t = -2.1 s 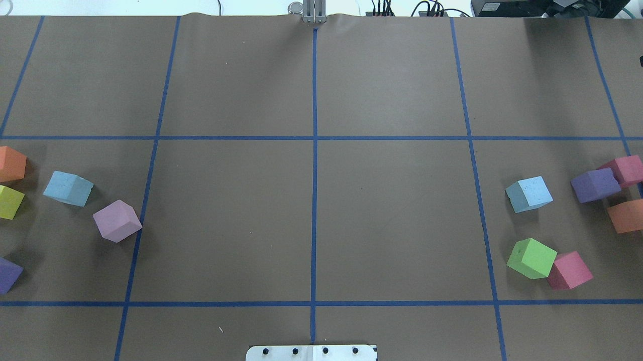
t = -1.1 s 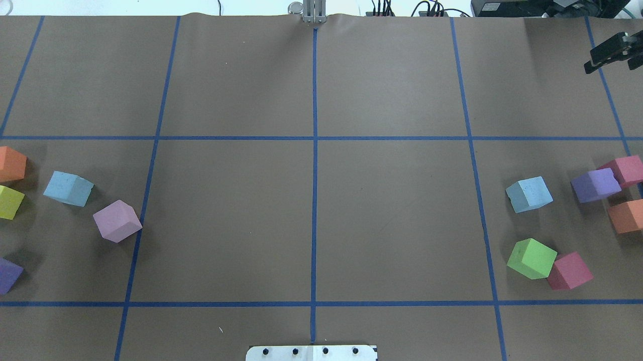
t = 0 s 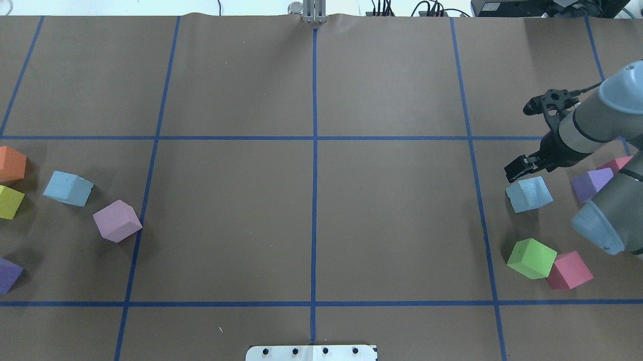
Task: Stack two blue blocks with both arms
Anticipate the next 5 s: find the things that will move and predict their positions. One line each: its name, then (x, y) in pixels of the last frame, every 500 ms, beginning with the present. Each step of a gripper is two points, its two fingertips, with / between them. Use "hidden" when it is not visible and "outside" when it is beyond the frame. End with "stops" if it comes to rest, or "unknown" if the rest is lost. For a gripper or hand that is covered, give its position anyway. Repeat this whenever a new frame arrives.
light blue block: (528, 194) (528, 194) (528, 194) (527, 195) (519, 192) (500, 184) (439, 167) (384, 173) (350, 184) (326, 194) (319, 202)
robot's left gripper: outside outside outside outside outside outside outside (8, 120)/(44, 120) (51, 145)/(86, 143) (64, 164)/(99, 163) (51, 169)/(86, 171)
robot's right gripper: (510, 178)/(545, 168) (511, 189)/(543, 177) (513, 193)/(544, 180) (511, 196)/(541, 184) (513, 197)/(533, 189) (494, 188)/(513, 181) (427, 164)/(448, 160) (370, 170)/(392, 168) (337, 183)/(359, 181) (313, 193)/(335, 192) (308, 200)/(330, 199)

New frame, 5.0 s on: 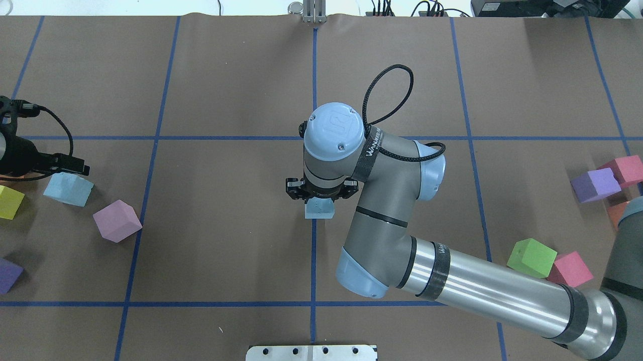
light blue block: (68, 189) (68, 189) (68, 189) (68, 189) (68, 189) (68, 189) (68, 189) (68, 189) (69, 189) (77, 184) (110, 160)
robot's left gripper: (52, 170)/(87, 171) (41, 165)/(76, 172) (39, 165)/(75, 173) (40, 165)/(75, 173) (38, 167)/(74, 175) (42, 170)/(77, 178) (46, 176)/(81, 184) (55, 176)/(87, 184) (61, 178)/(87, 184) (70, 178)/(91, 183) (104, 153)/(125, 157)
robot's right gripper: (308, 199)/(330, 199) (305, 202)/(327, 202) (305, 201)/(327, 201) (298, 200)/(336, 199) (304, 185)/(342, 184) (347, 126)/(386, 125) (441, 67)/(481, 67) (531, 30)/(572, 25) (597, 15)/(639, 7) outside outside

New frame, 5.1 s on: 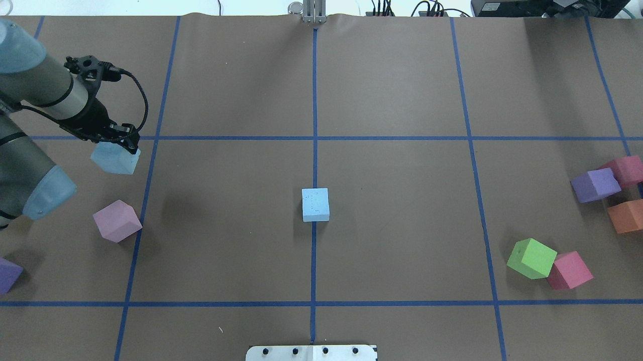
light blue block: (117, 155) (181, 153) (244, 153) (292, 175) (313, 186) (313, 188) stops
robot's left gripper: (112, 147)/(134, 150) (150, 126)/(175, 128) (231, 144)/(257, 144) (283, 167)/(308, 166) (300, 179)/(324, 177) (300, 182)/(324, 181) (302, 184)/(325, 183) (300, 184)/(325, 183) (292, 186)/(328, 185) (296, 180)/(336, 179) (230, 112)/(276, 113)

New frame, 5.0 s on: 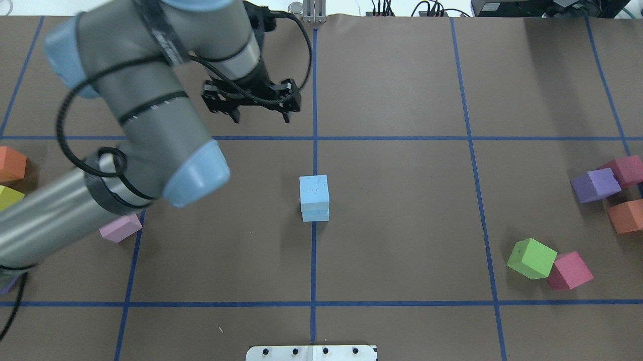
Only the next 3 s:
robot's left gripper: (241, 119)/(286, 120) (34, 22)/(78, 31) outside outside outside stops

